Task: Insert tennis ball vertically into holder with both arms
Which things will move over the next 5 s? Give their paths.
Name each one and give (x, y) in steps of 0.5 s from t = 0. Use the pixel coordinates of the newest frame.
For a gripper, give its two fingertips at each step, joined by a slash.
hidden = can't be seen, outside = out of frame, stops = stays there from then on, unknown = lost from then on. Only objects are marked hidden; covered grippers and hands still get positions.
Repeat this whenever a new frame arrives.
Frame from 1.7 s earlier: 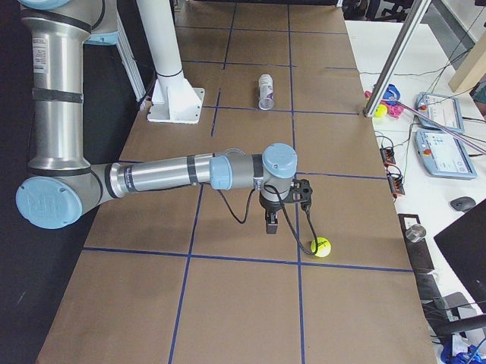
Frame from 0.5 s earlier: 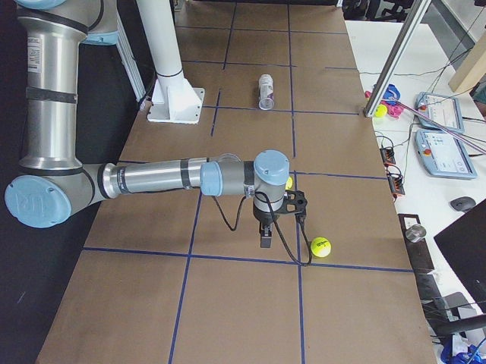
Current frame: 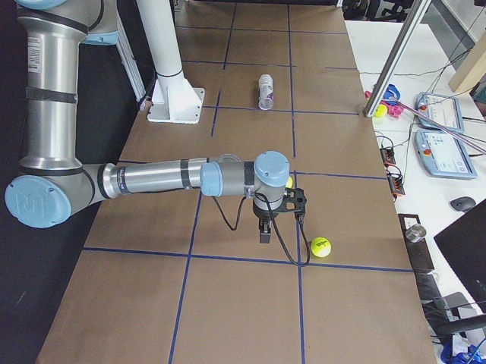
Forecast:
robot's left gripper: outside/(257, 1) outside/(261, 2) (276, 16)/(267, 21) (280, 46)/(267, 50) (279, 71)/(262, 76) (280, 90)/(263, 93) (273, 96)/(256, 98) (274, 98)/(258, 101) (274, 100)/(258, 104) (272, 101)/(257, 104) (275, 102)/(263, 105)
robot's right gripper: (264, 213)/(264, 238) (263, 208)/(264, 233) (263, 204)/(264, 228) (262, 203)/(264, 227) (261, 204)/(263, 228) (262, 204)/(264, 228) (262, 203)/(265, 227) stops

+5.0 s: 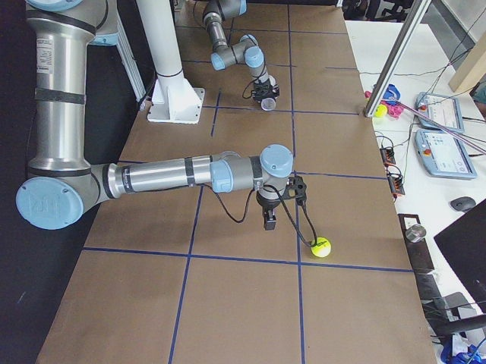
tennis ball can: (268, 93) (273, 89) (279, 85) (284, 81) (281, 85) (278, 89) (278, 89) (275, 90) (272, 92) stops
yellow tennis ball: hidden hidden hidden (284, 182) (284, 182) (284, 182) (285, 179) (288, 164) (291, 145) (287, 107) (283, 87)
robot's left gripper: (274, 102)/(263, 105) (287, 97)/(276, 103) (296, 85)/(285, 91) (294, 73)/(284, 79) (288, 76)/(279, 82) (286, 79)/(276, 85) (286, 79)/(276, 85) (286, 80)/(275, 85) (281, 82)/(271, 88) stops
robot's right gripper: (264, 201)/(267, 225) (271, 188)/(275, 210) (285, 157)/(291, 176) (287, 150)/(293, 167) (287, 153)/(292, 169) (285, 165)/(291, 181) (282, 174)/(287, 189) (283, 173)/(288, 184) (290, 142)/(293, 153) (287, 99)/(288, 111) (278, 74)/(277, 86)

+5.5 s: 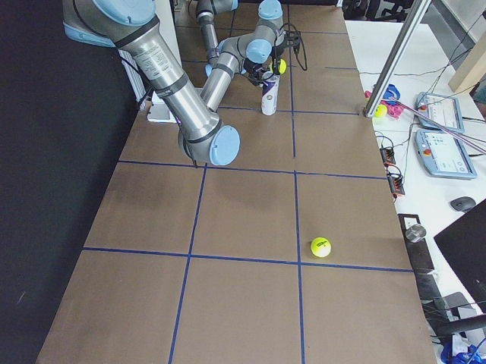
yellow tennis ball: (278, 67) (276, 67) (271, 90) (268, 108) hidden hidden hidden hidden (269, 107) (269, 107) hidden
yellow tennis ball with logo: (320, 247) (320, 247) (320, 247) (320, 247) (320, 247) (320, 247) (320, 247) (320, 247) (320, 247) (320, 247) (313, 202)
robot's right gripper: (278, 63)/(277, 75) (277, 62)/(276, 74) (274, 62)/(274, 75) (274, 58)/(273, 74) (287, 74)/(288, 91) (316, 132)/(322, 148) (337, 200)/(345, 219) (331, 229)/(340, 249) (323, 235)/(332, 254) (317, 237)/(327, 255) (322, 222)/(328, 235)

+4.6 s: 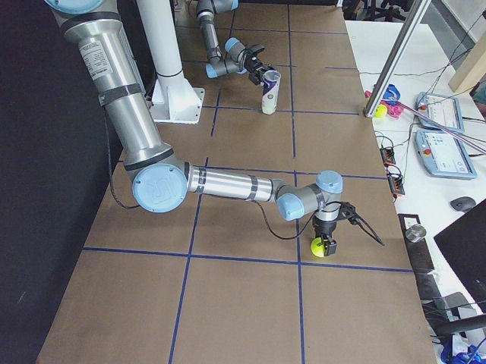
yellow tennis ball with logo: (320, 247) (311, 186) (301, 134) (290, 106) (278, 77) (273, 65) (273, 72) (271, 83) (269, 94) hidden hidden
robot's left gripper: (279, 83)/(268, 89) (278, 83)/(268, 89) (278, 83)/(268, 89) (278, 83)/(267, 89) (278, 83)/(267, 89) (278, 83)/(267, 89) (278, 83)/(267, 89) (278, 83)/(267, 89) (278, 79)/(266, 85) (278, 67)/(264, 73) (285, 53)/(272, 58)
robot's right gripper: (318, 238)/(326, 255) (322, 203)/(328, 216) (295, 112)/(295, 125) (281, 69)/(278, 82) (275, 59)/(272, 71) (275, 60)/(272, 72) (276, 58)/(272, 74) (279, 56)/(275, 73) (288, 60)/(283, 77) (293, 61)/(288, 79) (300, 78)/(297, 95)

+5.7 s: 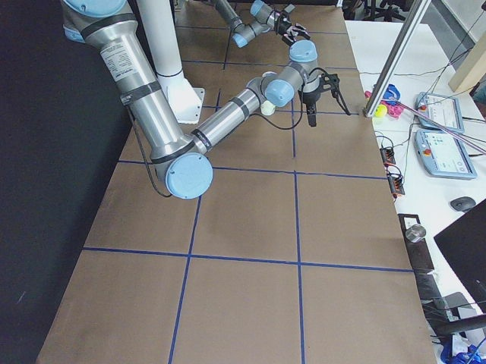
robot's left gripper: (308, 40)/(301, 48) (314, 22)/(309, 29) outside/(306, 6) outside outside outside outside outside outside stops
robot's right gripper: (312, 109)/(314, 126) (324, 137)/(328, 156) (329, 167)/(334, 189) (315, 196)/(318, 220) (292, 221)/(294, 246) (284, 227)/(287, 252) stops

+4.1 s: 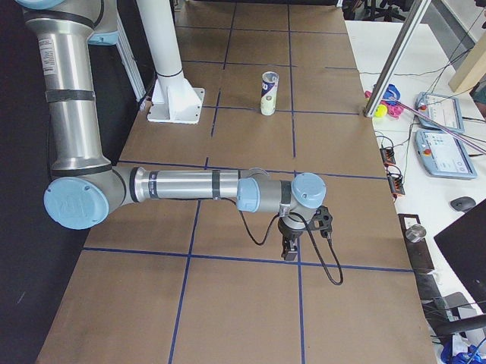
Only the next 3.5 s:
robot's right gripper: (282, 229)/(285, 255) (282, 228)/(285, 254) (282, 227)/(285, 253) (282, 225)/(286, 250) (276, 221)/(279, 247) (267, 227)/(270, 253) (262, 232)/(263, 258) (260, 234)/(261, 260)

